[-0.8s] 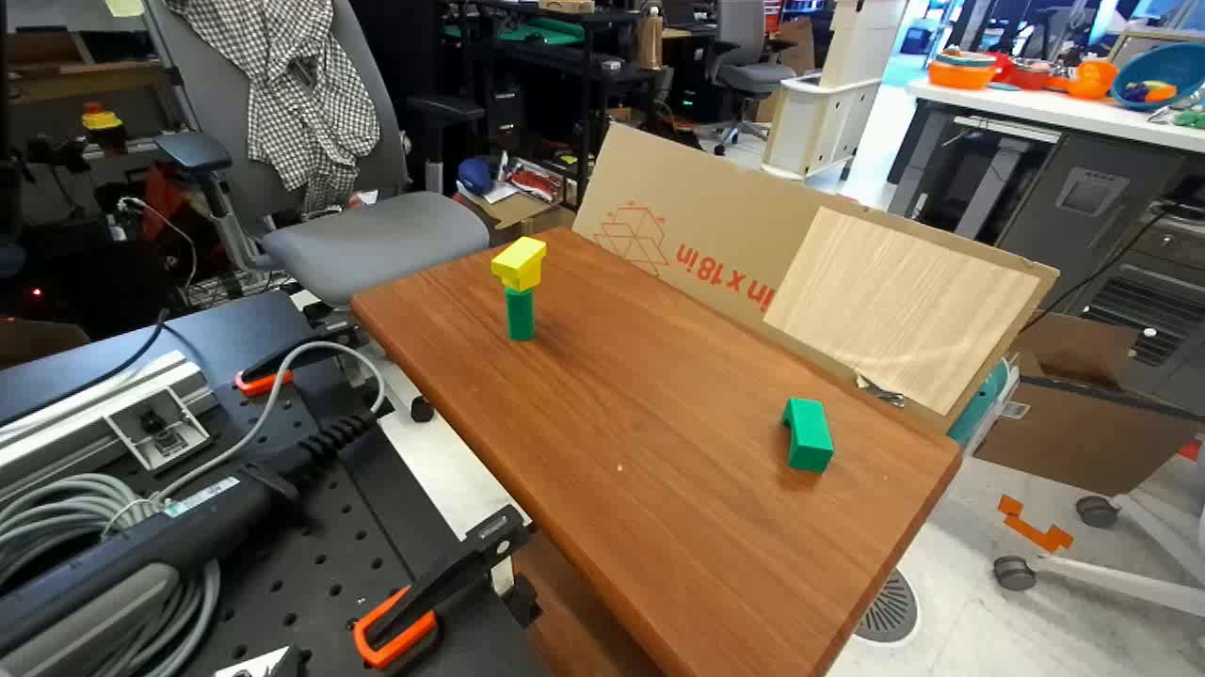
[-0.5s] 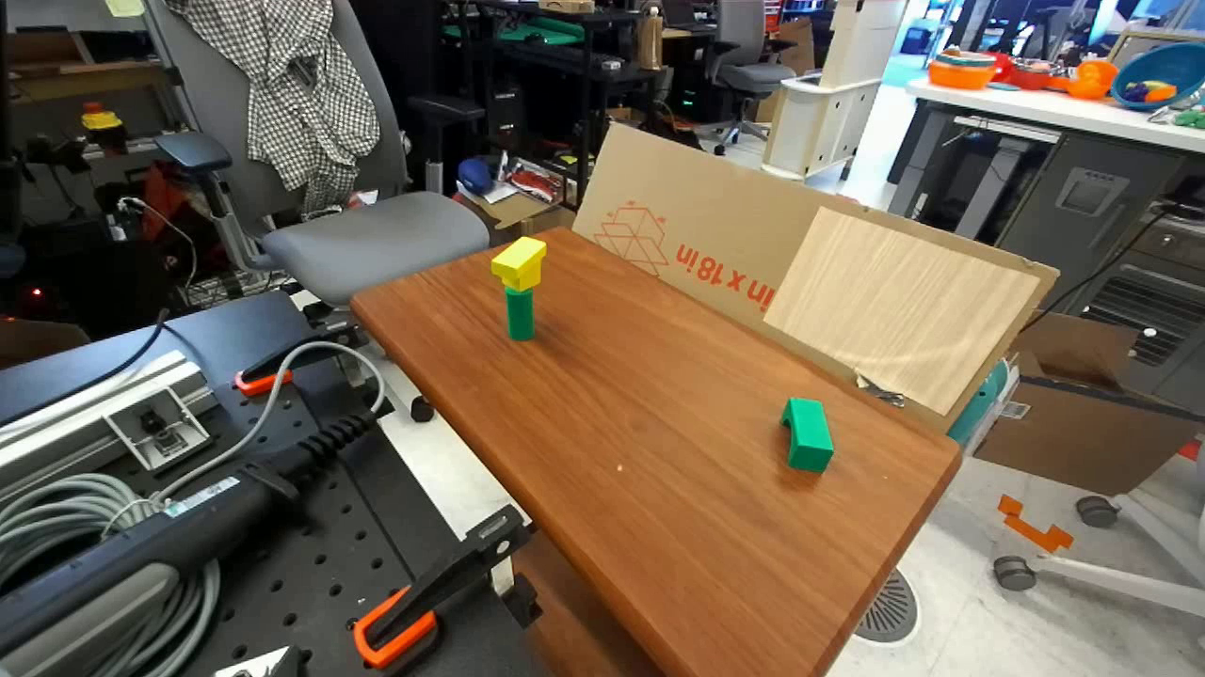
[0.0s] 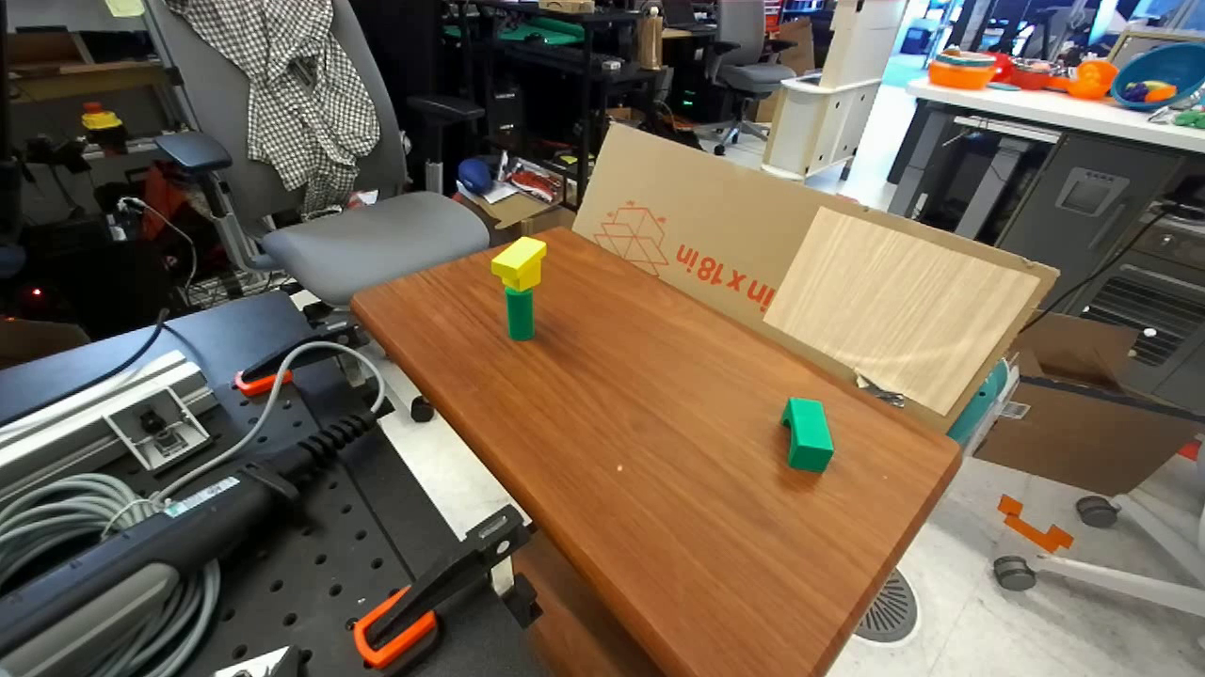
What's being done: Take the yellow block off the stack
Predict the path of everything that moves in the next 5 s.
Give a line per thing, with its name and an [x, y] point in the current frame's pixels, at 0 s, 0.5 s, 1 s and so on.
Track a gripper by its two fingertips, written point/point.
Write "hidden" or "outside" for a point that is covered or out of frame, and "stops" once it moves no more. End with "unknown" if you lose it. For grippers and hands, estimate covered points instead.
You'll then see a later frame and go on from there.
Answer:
gripper: outside outside outside outside [558, 190]/[455, 151] [561, 266]/[463, 231] [534, 301]/[447, 269] [543, 296]/[463, 270] [549, 272]/[471, 247] [556, 263]/[480, 238] [537, 272]/[495, 258]

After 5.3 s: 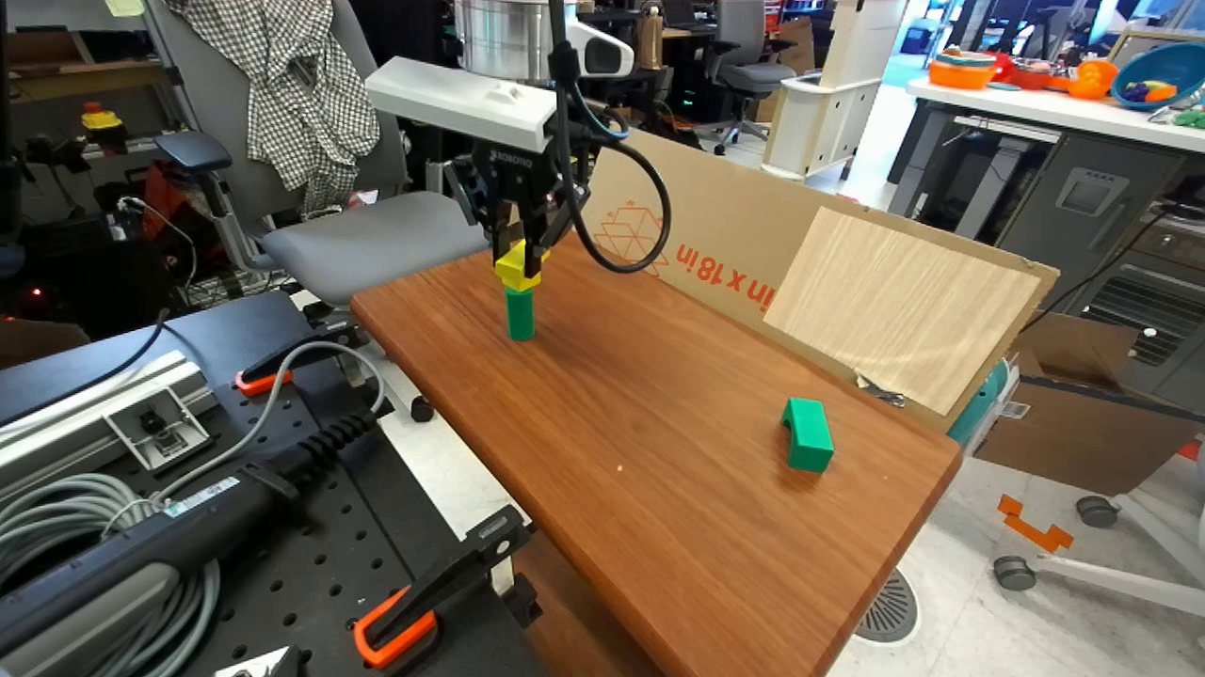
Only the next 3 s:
yellow rectangular block: [520, 258] [534, 261] [608, 282] [664, 335] [685, 369] [696, 372] [702, 374]
gripper: [530, 272]/[504, 264] [542, 275]/[515, 266] [622, 296]/[593, 284] [675, 359]/[649, 343] [698, 395]/[675, 378] [715, 388]/[670, 356] [704, 348]/[625, 302]

